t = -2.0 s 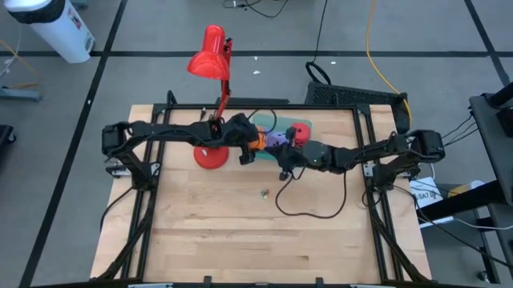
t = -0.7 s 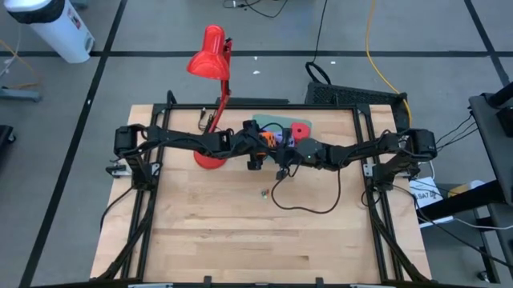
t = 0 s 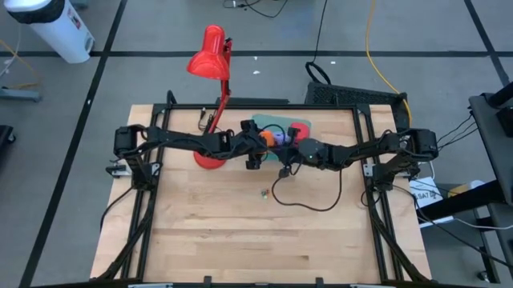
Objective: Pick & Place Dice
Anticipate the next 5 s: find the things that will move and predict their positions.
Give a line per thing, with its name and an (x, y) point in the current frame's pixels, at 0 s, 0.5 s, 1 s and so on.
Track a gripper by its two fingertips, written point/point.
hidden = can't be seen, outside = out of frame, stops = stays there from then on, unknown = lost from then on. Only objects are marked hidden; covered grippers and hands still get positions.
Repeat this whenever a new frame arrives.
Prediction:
orange foam die: (264, 142) (265, 146) (257, 136) (257, 134) (261, 134) (263, 136) (261, 135) (254, 130) (252, 130) (253, 131) (254, 136)
robot's left gripper: (265, 132)/(267, 153) (266, 133)/(268, 155) (258, 126)/(262, 147) (258, 125)/(264, 144) (259, 126)/(265, 144) (266, 133)/(269, 153) (265, 134)/(269, 153) (254, 123)/(259, 141) (254, 123)/(256, 143) (254, 122)/(255, 141) (256, 127)/(256, 147)
robot's right gripper: (271, 145)/(271, 145) (275, 143)/(275, 143) (273, 143)/(273, 143) (271, 144)/(271, 144) (266, 150)/(266, 150) (269, 143)/(269, 143) (271, 141)/(271, 141) (270, 142)/(270, 142) (270, 138)/(270, 138) (259, 128)/(259, 128) (250, 131)/(250, 131)

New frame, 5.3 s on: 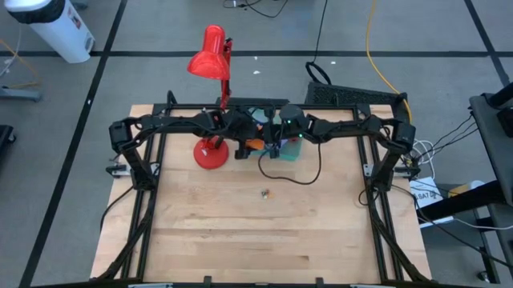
robot's left gripper: (259, 130)/(257, 150) (262, 131)/(261, 150) (261, 131)/(260, 150) (257, 130)/(256, 149) (260, 131)/(259, 150) (260, 130)/(260, 150) (259, 128)/(259, 148) (256, 126)/(256, 146) (255, 124)/(255, 144) (251, 124)/(251, 143) (250, 124)/(251, 143)
robot's right gripper: (251, 134)/(251, 134) (255, 137)/(255, 137) (260, 141)/(260, 141) stops

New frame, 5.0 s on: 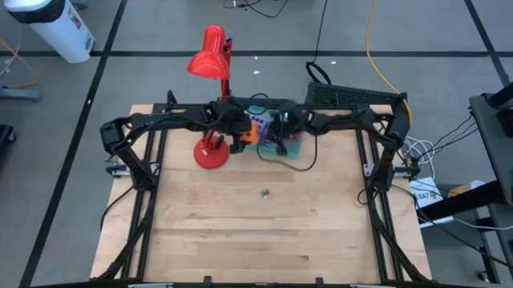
orange foam die: (249, 133) (248, 131) (246, 130) (243, 126) (239, 123) (238, 122) (238, 123) (238, 123) (240, 126) (253, 141) (259, 142)
purple foam die: (275, 135) (274, 134) (273, 132) (274, 132) (275, 132) (275, 132) (276, 136) (277, 147) (275, 151) stops
purple foam die: (257, 125) (259, 124) (259, 123) (259, 122) (259, 122) (259, 122) (259, 127) (258, 141) (256, 145) stops
teal tray: (273, 132) (274, 129) (274, 128) (275, 128) (275, 128) (275, 128) (275, 132) (276, 141) stops
robot's left gripper: (250, 124)/(251, 143) (249, 123)/(250, 143) (247, 124)/(248, 143) (241, 115)/(243, 136) (239, 113)/(241, 134) (239, 113)/(241, 135) (239, 113)/(241, 135) (239, 114)/(241, 135) (240, 116)/(241, 137) (259, 133)/(256, 153) (261, 133)/(260, 153)
robot's right gripper: (263, 143)/(263, 143) (261, 142)/(261, 142) (257, 135)/(257, 135) (271, 137)/(271, 134) (283, 154)/(284, 144) (286, 154)/(287, 147) (289, 158)/(289, 157) (292, 164)/(292, 163) (287, 166)/(287, 166) (282, 170)/(282, 161) (280, 154)/(280, 147)

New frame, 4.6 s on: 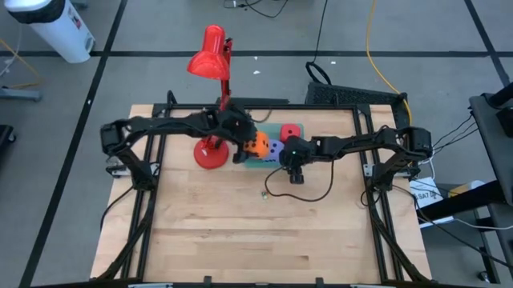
orange foam die: (256, 145) (260, 142) (262, 139) (262, 138) (261, 138) (260, 138) (259, 133) stops
robot's left gripper: (261, 136)/(258, 155) (261, 132)/(260, 152) (266, 129)/(266, 149) (268, 129)/(267, 149) (269, 129)/(267, 150) (266, 126)/(265, 147) (263, 126)/(262, 147) (265, 122)/(264, 143) (263, 119)/(264, 141) (261, 124)/(262, 144) (265, 127)/(266, 147)
robot's right gripper: (281, 169)/(281, 159) (279, 150)/(280, 145) (268, 137)/(268, 137) (256, 136)/(256, 136) (256, 140)/(256, 140) (268, 144)/(268, 144) (270, 148)/(270, 148) (276, 153)/(276, 153) (273, 151)/(273, 151) (270, 147)/(270, 147) (265, 142)/(265, 142)

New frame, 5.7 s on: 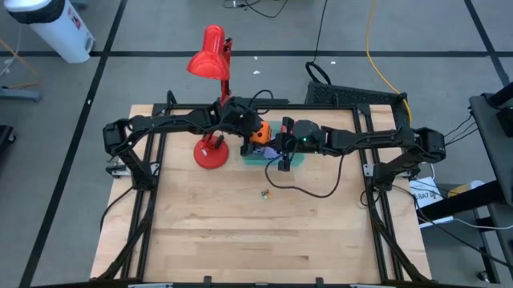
robot's left gripper: (269, 133)/(267, 153) (270, 133)/(268, 153) (267, 127)/(268, 147) (260, 128)/(261, 148) (263, 128)/(263, 149) (273, 132)/(270, 153) (269, 129)/(268, 150) (270, 128)/(269, 148) (272, 129)/(270, 150) (270, 126)/(268, 147) (267, 124)/(266, 145)

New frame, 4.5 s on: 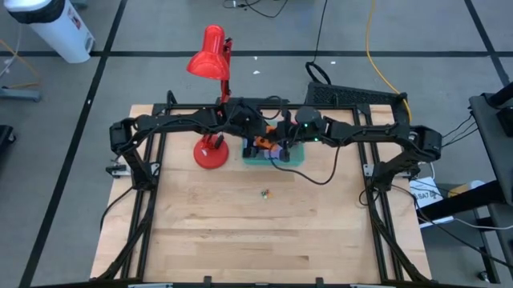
orange foam die: (266, 138) (265, 134) (259, 137) (259, 135) (265, 140) (270, 145) stops
robot's left gripper: (270, 126)/(268, 147) (267, 124)/(266, 145) (269, 128)/(267, 149) (269, 125)/(267, 146) (272, 129)/(269, 150) (270, 123)/(268, 144) (249, 119)/(249, 141) (211, 129)/(212, 139) (198, 144)/(198, 144) (208, 148)/(208, 149) (208, 147)/(208, 148)

